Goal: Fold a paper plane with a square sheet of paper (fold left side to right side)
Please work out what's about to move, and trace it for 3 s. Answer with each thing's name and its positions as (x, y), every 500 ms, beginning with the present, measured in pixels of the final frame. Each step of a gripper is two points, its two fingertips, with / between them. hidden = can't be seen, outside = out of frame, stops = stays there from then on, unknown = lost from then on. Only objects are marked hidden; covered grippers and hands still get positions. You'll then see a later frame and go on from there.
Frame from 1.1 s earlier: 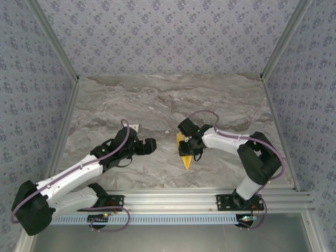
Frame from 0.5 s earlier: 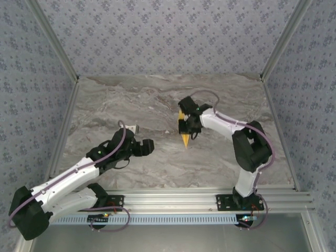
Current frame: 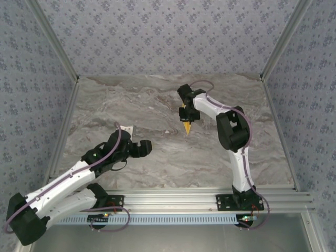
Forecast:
robot's left gripper: (134, 145)/(149, 144) (130, 144)/(146, 142) (102, 136)/(118, 126) (86, 133)/(105, 127) (91, 126)/(108, 122) (93, 124)/(110, 120) (96, 121)/(114, 119)
robot's right gripper: (186, 121)/(187, 121) (185, 123)/(191, 123) (195, 112)/(212, 110) (227, 131)/(246, 134) (223, 122)/(241, 123) stops

